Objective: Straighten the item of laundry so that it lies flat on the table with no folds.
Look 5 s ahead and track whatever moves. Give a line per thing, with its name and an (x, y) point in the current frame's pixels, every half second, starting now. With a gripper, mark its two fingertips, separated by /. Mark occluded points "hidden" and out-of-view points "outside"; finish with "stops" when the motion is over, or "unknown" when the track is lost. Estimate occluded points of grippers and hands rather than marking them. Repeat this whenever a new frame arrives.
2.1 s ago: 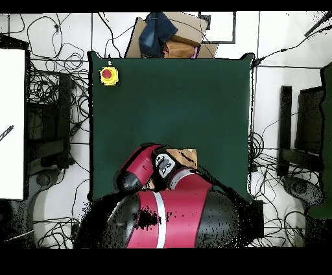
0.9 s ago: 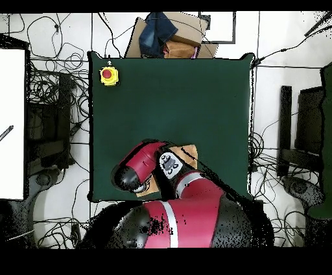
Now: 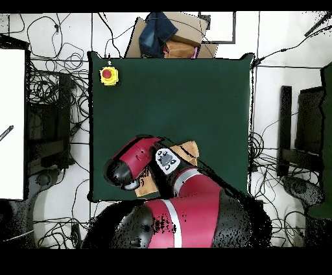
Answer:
tan towel: (167, 169) (167, 169) (166, 168) (166, 166) (165, 164) (164, 163) (164, 162) (163, 160) (162, 157) (161, 156) (160, 155)
gripper: (139, 171)/(139, 171) (139, 169)/(139, 169) (139, 167)/(139, 167) (138, 162)/(138, 162) (137, 158)/(137, 158) (137, 156)/(137, 156) (137, 155)/(137, 155) (139, 150)/(139, 150) (139, 146)/(139, 146) stops

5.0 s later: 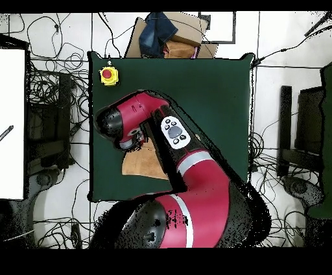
gripper: (139, 144)/(139, 144) (139, 144)/(139, 144) (137, 147)/(137, 147) (132, 149)/(132, 149) (128, 151)/(136, 147) (128, 151)/(137, 147) (130, 152)/(138, 148) (129, 144)/(138, 141) (132, 143)/(140, 140) (136, 155)/(144, 150) (135, 158)/(142, 152)

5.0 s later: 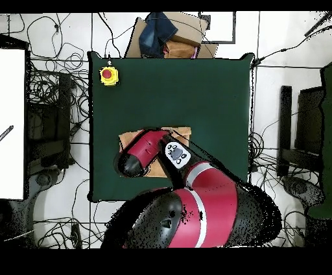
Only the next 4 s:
gripper: (135, 158)/(142, 152) (138, 161)/(145, 156) (141, 166)/(148, 161) (143, 167)/(149, 162) (145, 164)/(151, 159) stops

